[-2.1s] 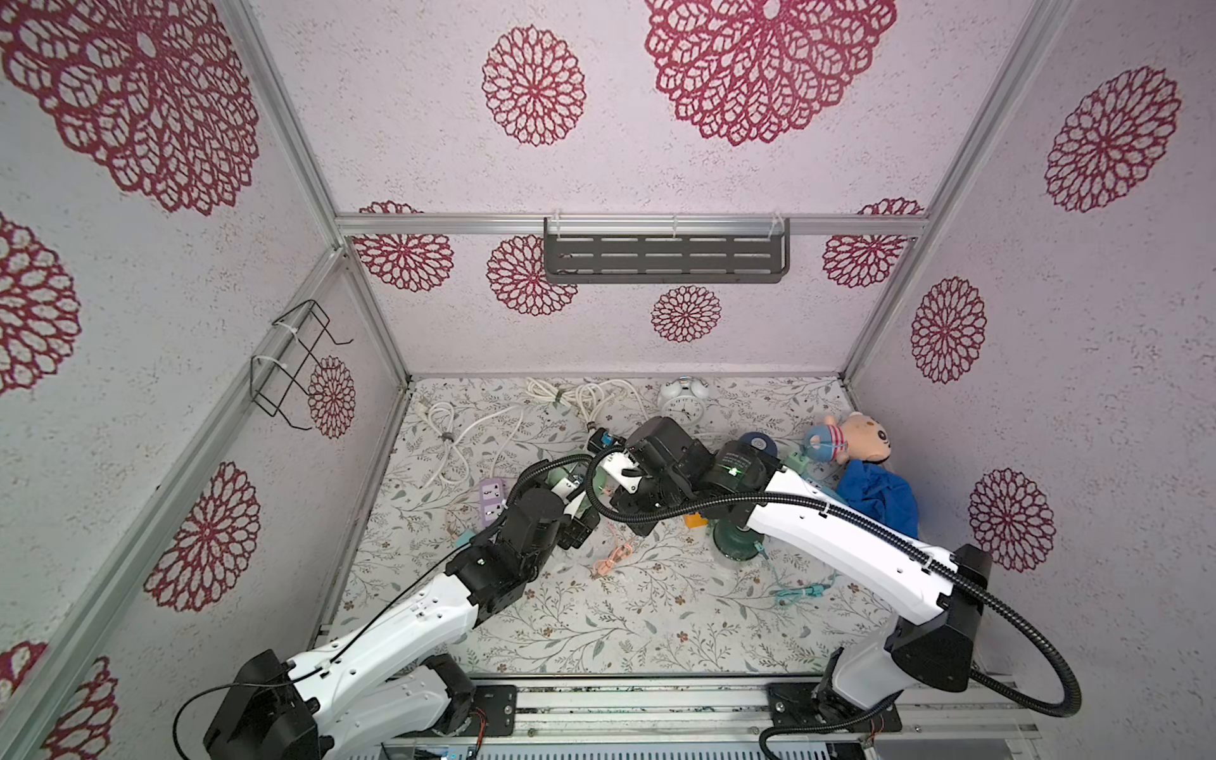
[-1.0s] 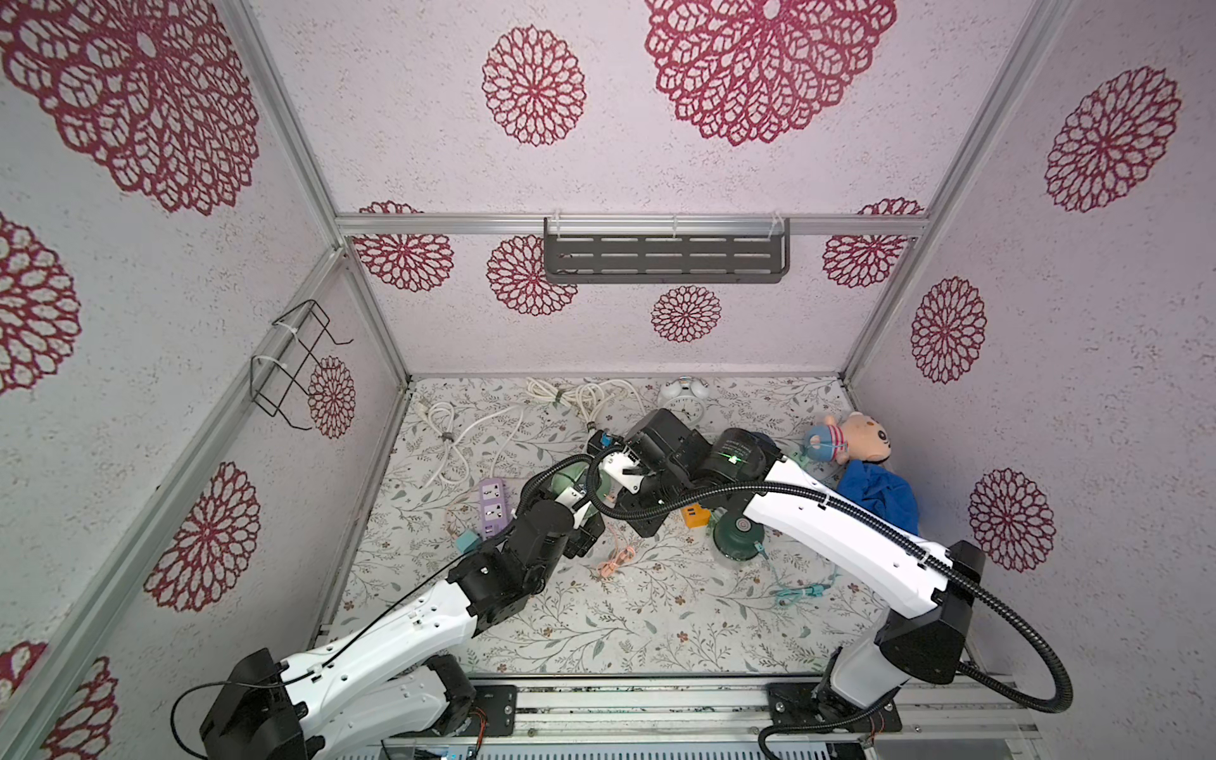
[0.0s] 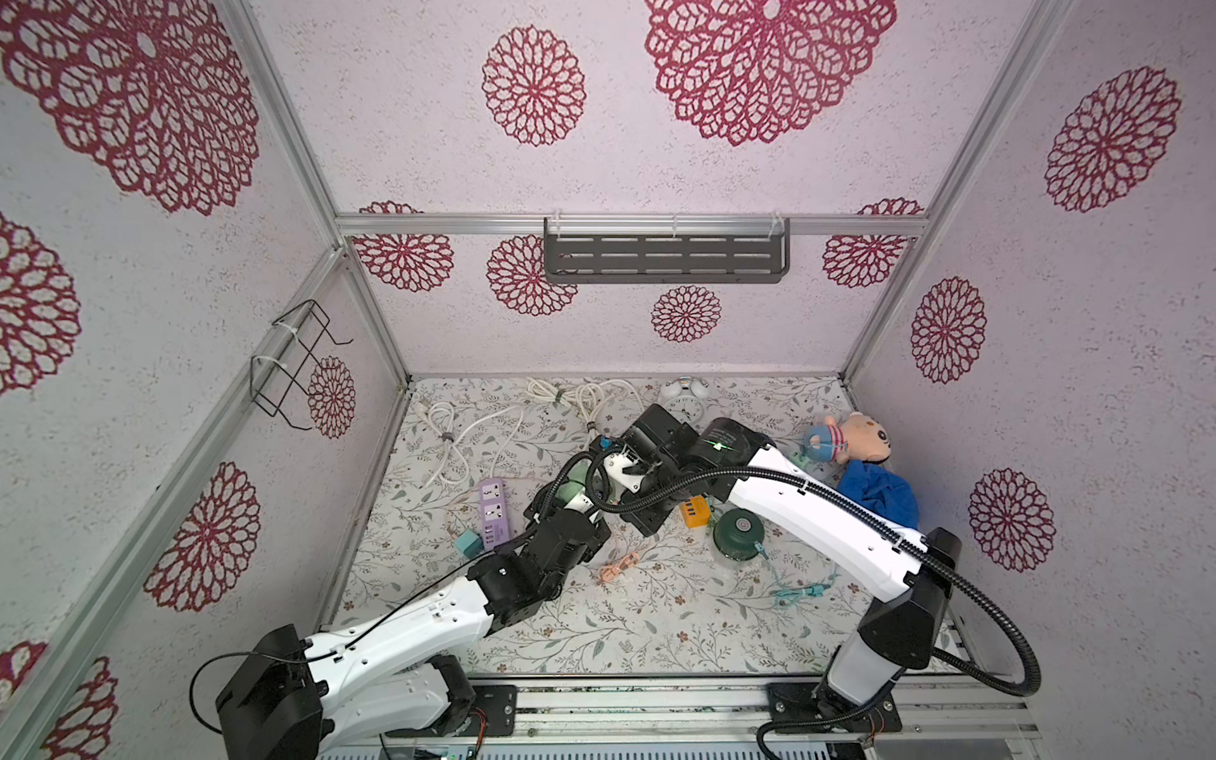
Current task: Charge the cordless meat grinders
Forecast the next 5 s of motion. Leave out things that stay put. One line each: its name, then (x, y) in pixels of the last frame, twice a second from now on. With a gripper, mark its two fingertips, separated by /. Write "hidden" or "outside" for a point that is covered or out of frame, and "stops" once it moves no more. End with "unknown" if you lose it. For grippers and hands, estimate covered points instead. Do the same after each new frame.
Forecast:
pink charging cable: (616, 566) (618, 566) (621, 566) (624, 571) (630, 574) (643, 566) stops
robot's left gripper: (562, 488)/(602, 517) (567, 492)/(606, 521) (573, 491)/(613, 519) (585, 505)/(622, 537) (602, 500)/(637, 528) (632, 487)/(666, 509) (634, 493)/(671, 515) (616, 501)/(657, 524) (534, 480)/(587, 473) (428, 581)/(468, 540) (433, 564)/(462, 530)
robot's right gripper: (622, 517)/(624, 515) (628, 519)/(630, 517) (633, 519)/(635, 517) (627, 532)/(650, 501) (667, 495)/(704, 465) (681, 504)/(719, 479) (681, 500)/(720, 476) (678, 499)/(719, 472) (662, 500)/(695, 479) (635, 523)/(665, 507) (588, 536)/(615, 518)

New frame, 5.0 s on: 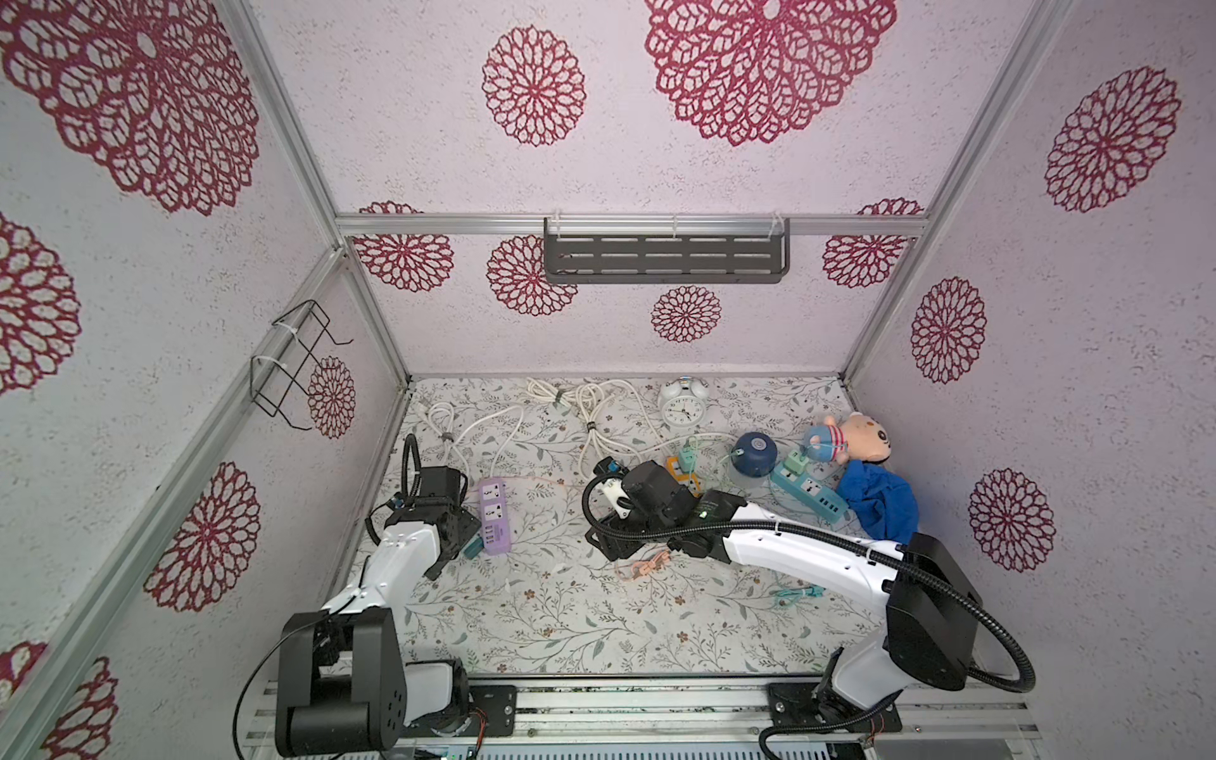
robot's left gripper: (433, 564)/(462, 530) (444, 557)/(470, 531) (461, 548)/(482, 531) (464, 552)/(485, 535) (477, 529)/(498, 518) (581, 461)/(605, 471) (642, 458)/(660, 479) (653, 463)/(668, 488) (671, 468)/(684, 494) (679, 477)/(689, 503) (673, 450)/(703, 506)
robot's right gripper: (588, 536)/(615, 518) (588, 535)/(614, 517) (589, 535)/(614, 517) (597, 514)/(624, 496) (600, 508)/(636, 486) (661, 449)/(694, 442) (682, 455)/(711, 446) (673, 474)/(688, 467) (665, 482)/(673, 479) (659, 489)/(662, 488) (660, 480)/(663, 479)

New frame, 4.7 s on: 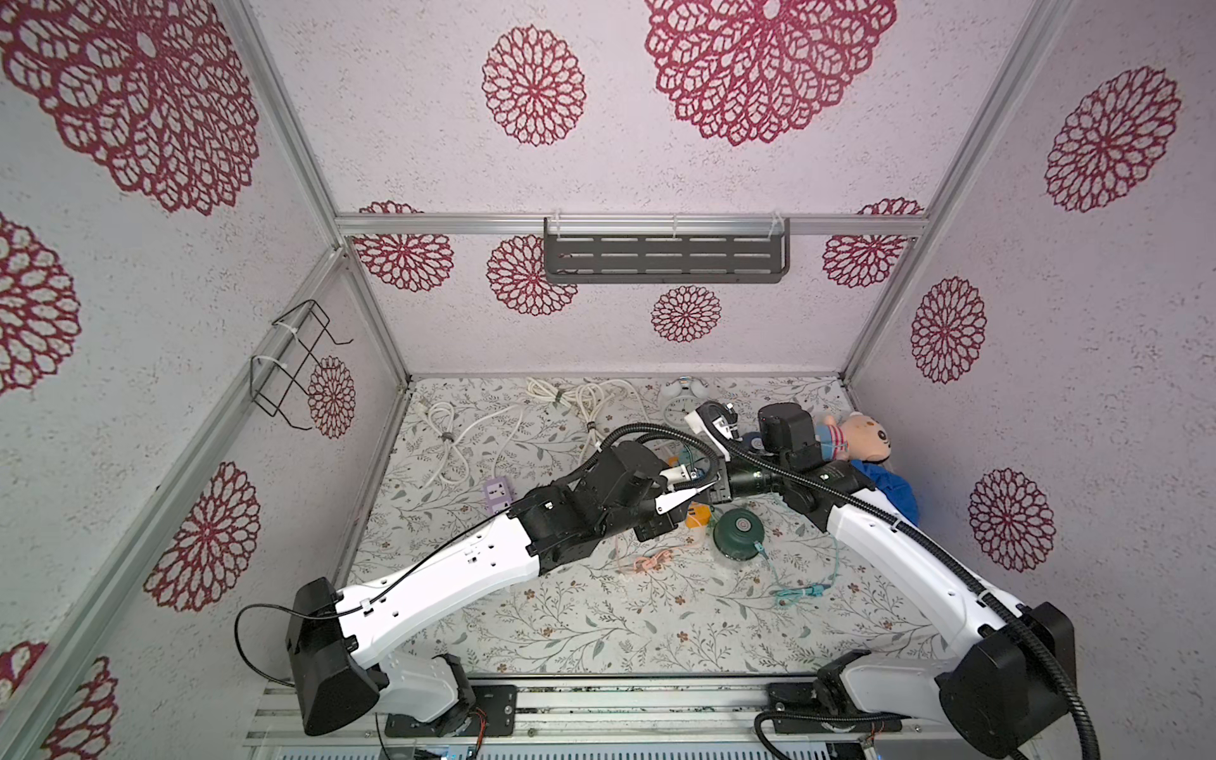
purple power strip: (504, 515) (504, 515) (504, 515) (504, 515) hidden hidden (583, 541) stops
teal charger plug: hidden hidden (684, 465) (675, 476) (678, 480) (680, 482) (654, 477) (639, 460) (643, 454) (637, 473) (617, 510)
robot's left gripper: (678, 475)/(689, 503) (656, 451)/(691, 505) (515, 457)/(572, 456) (481, 535)/(530, 524) (505, 542)/(528, 537) (566, 569)/(605, 566) (553, 548)/(600, 537) (569, 495)/(608, 484) (566, 491)/(606, 494) (591, 453)/(596, 454) (594, 456)/(605, 457)
robot's right gripper: (658, 488)/(661, 488) (668, 470)/(673, 470) (681, 457)/(689, 458) (673, 469)/(682, 469) (675, 473)/(684, 472) (677, 475)/(688, 474) (653, 470)/(663, 467) (635, 444)/(646, 442) (638, 446)/(649, 445) (641, 452)/(652, 450) (603, 509)/(613, 505)

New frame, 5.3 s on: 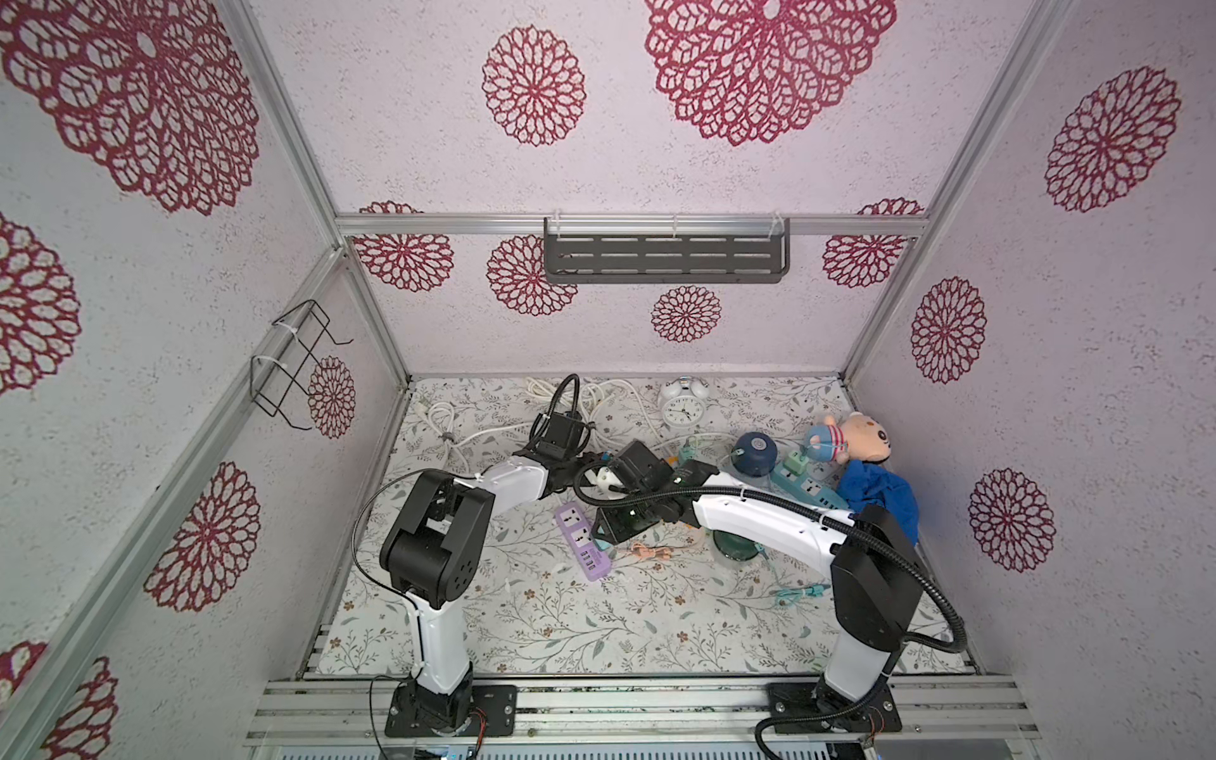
purple power strip: (583, 541) (583, 541) (583, 541) (583, 541) (583, 541) (583, 541) (580, 540) (578, 537) (573, 534) (567, 531) (556, 524)
robot's left gripper: (580, 469)/(597, 469) (577, 474)/(596, 472) (576, 474)/(597, 471) (544, 475)/(580, 469) (503, 525)/(549, 515) (480, 534)/(523, 509) (478, 543)/(521, 517) stops
robot's right gripper: (594, 534)/(605, 529) (585, 524)/(596, 519) (583, 525)/(594, 520) (582, 527)/(593, 521) (582, 527)/(593, 521) (582, 527)/(593, 521) (578, 527)/(589, 521) (571, 524)/(583, 517) (568, 525)/(579, 519) (554, 517)/(565, 511) (555, 518)/(567, 512)

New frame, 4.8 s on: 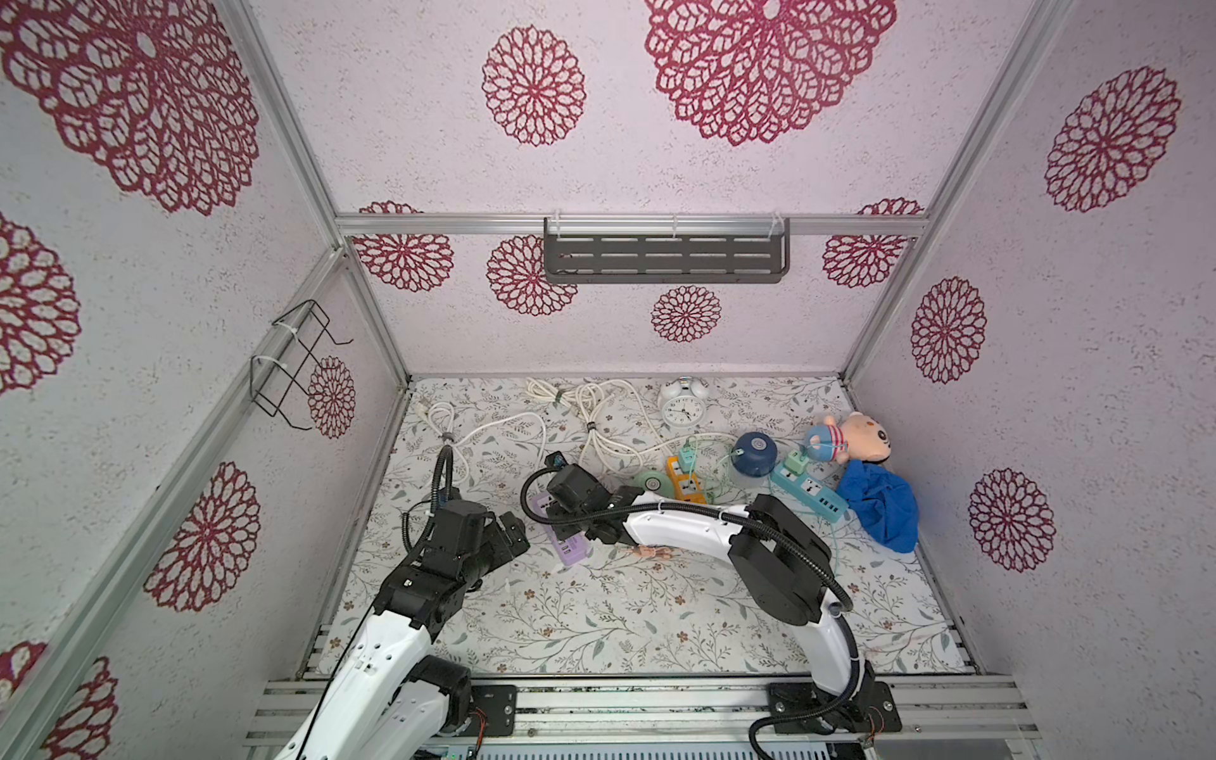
robot's left gripper: (480, 550)/(523, 525) (480, 550)/(523, 525) (479, 544)/(523, 519) (477, 545)/(522, 520) (470, 520)/(517, 498) (449, 465)/(505, 456) (421, 430)/(483, 420) (381, 460)/(432, 434) (386, 504)/(435, 479) (425, 492)/(474, 481) (425, 463)/(473, 455)
robot's right gripper: (557, 519)/(568, 513) (547, 515)/(558, 508) (547, 513)/(558, 507) (547, 525)/(573, 509) (545, 515)/(586, 489) (611, 444)/(659, 428) (732, 393)/(795, 390) (828, 416)/(884, 434) (835, 459)/(889, 480) (804, 502)/(854, 517) (784, 480)/(834, 487)

